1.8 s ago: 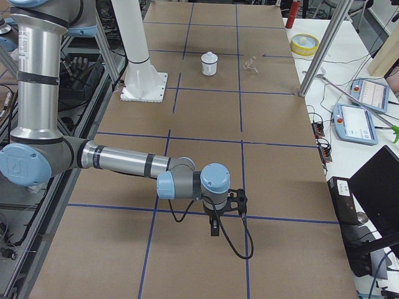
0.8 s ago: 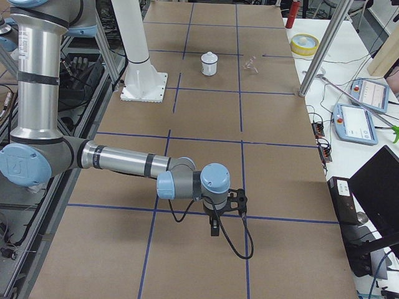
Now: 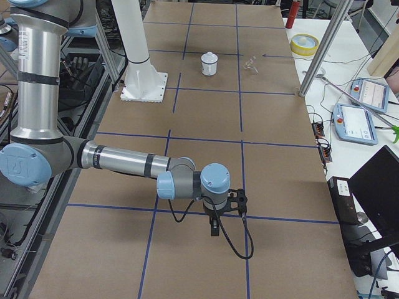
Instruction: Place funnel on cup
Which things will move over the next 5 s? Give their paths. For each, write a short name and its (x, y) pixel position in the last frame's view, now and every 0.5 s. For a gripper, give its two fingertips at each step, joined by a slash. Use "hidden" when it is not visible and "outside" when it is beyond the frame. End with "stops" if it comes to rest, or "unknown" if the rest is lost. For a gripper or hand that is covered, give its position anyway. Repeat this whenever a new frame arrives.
robot's left gripper: outside outside outside (219, 12)/(223, 15) (213, 31)/(219, 36) (211, 46)/(218, 52) (208, 53)/(216, 59) (206, 51)/(213, 56) (207, 54)/(213, 59) (208, 56)/(212, 59) (209, 53)/(212, 55)

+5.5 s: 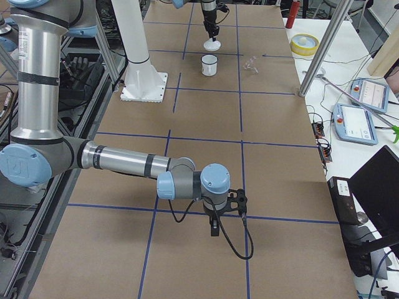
white lid with knob: (212, 45) (206, 48) (201, 52) (200, 54) (200, 56) stops
robot's left gripper: (210, 42)/(212, 44) (199, 42)/(202, 44) (199, 51)/(202, 53) (200, 55)/(202, 57) (200, 53)/(203, 57) (204, 44)/(210, 49) (224, 52)/(233, 53) (239, 60)/(247, 56) (244, 60)/(252, 54) (249, 62)/(257, 56) (253, 63)/(258, 59)

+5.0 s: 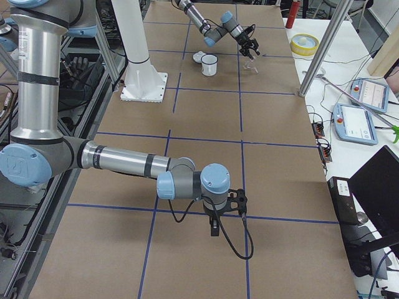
clear glass funnel: (251, 65) (246, 58) (242, 52) (233, 49) (221, 50) (209, 51) (206, 53) (207, 54) (208, 55) stops
robot's left gripper: (252, 63)/(258, 58) (257, 60)/(257, 59) (254, 52)/(255, 52) (234, 48)/(235, 48) (214, 55)/(214, 55) (212, 57)/(212, 57) (211, 59)/(212, 59) (212, 60)/(212, 60) (212, 62)/(213, 62) stops

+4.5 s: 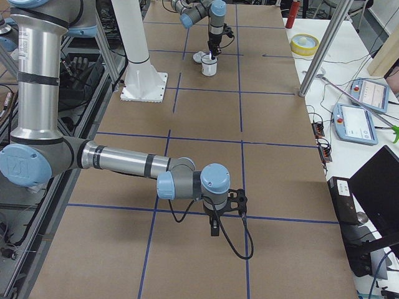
robot's left gripper: (213, 63)/(213, 63) (213, 64)/(213, 64) (213, 64)/(213, 64) (212, 63)/(214, 66) (214, 56)/(219, 63) (229, 33)/(232, 40) (233, 9)/(233, 15) outside/(228, 0) outside outside/(222, 1) outside/(222, 1)

